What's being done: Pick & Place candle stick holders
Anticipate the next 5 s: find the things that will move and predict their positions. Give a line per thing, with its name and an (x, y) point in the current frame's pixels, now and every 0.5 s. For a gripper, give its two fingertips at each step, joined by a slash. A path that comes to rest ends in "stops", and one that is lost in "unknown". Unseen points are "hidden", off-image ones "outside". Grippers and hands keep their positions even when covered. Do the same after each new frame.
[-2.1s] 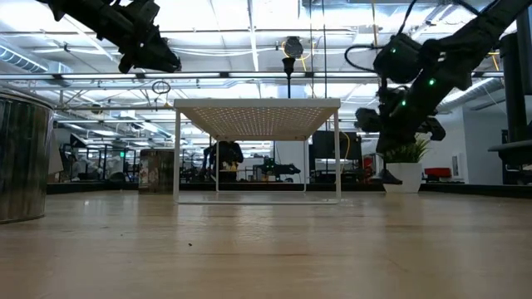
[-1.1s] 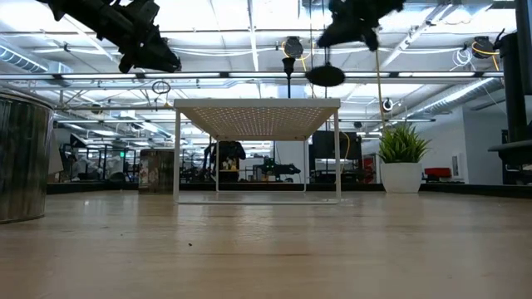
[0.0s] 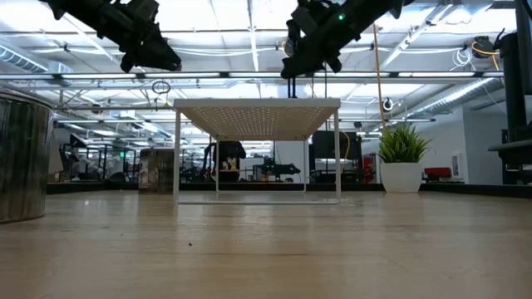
robot's right gripper: (284, 74)/(284, 74) (284, 76)/(284, 76) (284, 76)/(285, 77) (283, 76)/(286, 78) (281, 74)/(288, 80) (281, 74)/(290, 81) (295, 74)/(304, 80) (308, 66)/(316, 73) (289, 71)/(298, 77) (283, 68)/(287, 71) (279, 61)/(281, 62)

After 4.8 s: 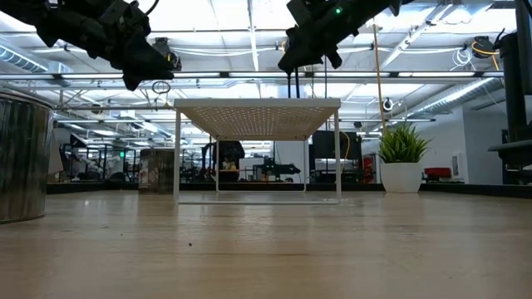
robot's right gripper: (282, 65)/(282, 66) (279, 60)/(281, 62) (279, 62)/(281, 63) (279, 62)/(281, 63) (281, 67)/(287, 71) (284, 73)/(292, 78) (289, 79)/(298, 85) (296, 87)/(306, 92) (331, 97)/(340, 101) (361, 97)/(366, 99) (366, 69)/(366, 69)

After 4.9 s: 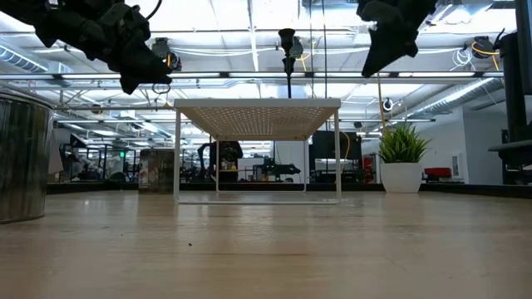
robot's left gripper: (172, 80)/(171, 71) (161, 85)/(162, 76) (112, 83)/(115, 75) (47, 85)/(54, 76) (0, 70)/(10, 59) outside outside outside outside outside outside
robot's right gripper: (364, 76)/(365, 76) (374, 52)/(375, 52) (387, 55)/(387, 55) (389, 62)/(389, 62) (390, 64)/(390, 64) (390, 64)/(390, 64) (390, 64)/(390, 64) (391, 69)/(391, 69) stops

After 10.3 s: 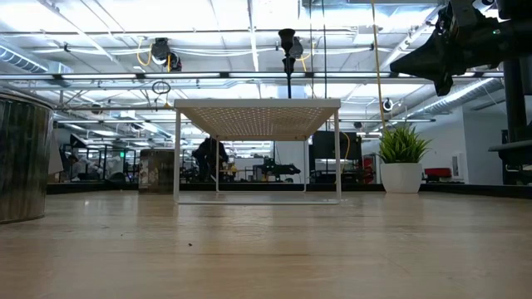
robot's right gripper: (391, 67)/(391, 67) (391, 67)/(391, 67) (391, 67)/(391, 67) (391, 67)/(391, 67) (391, 67)/(391, 67) (391, 67)/(391, 67) (391, 67)/(391, 67) (391, 67)/(391, 67) (391, 67)/(391, 67) (391, 67)/(391, 67) (380, 57)/(380, 58)

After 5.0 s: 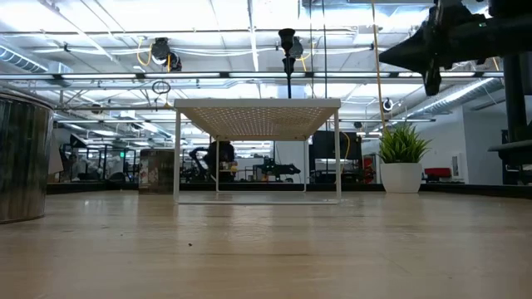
black candlestick holder: hidden (243, 7) (263, 22) (285, 5) (309, 2) (309, 1) (309, 1) (308, 0) (302, 0) (308, 3) (311, 9)
robot's left gripper: outside outside (274, 12)/(274, 11) outside outside outside outside outside outside outside outside
robot's right gripper: (380, 57)/(380, 58) (362, 43)/(362, 44) (327, 21)/(327, 21) (312, 1)/(313, 7) outside outside outside outside outside outside outside

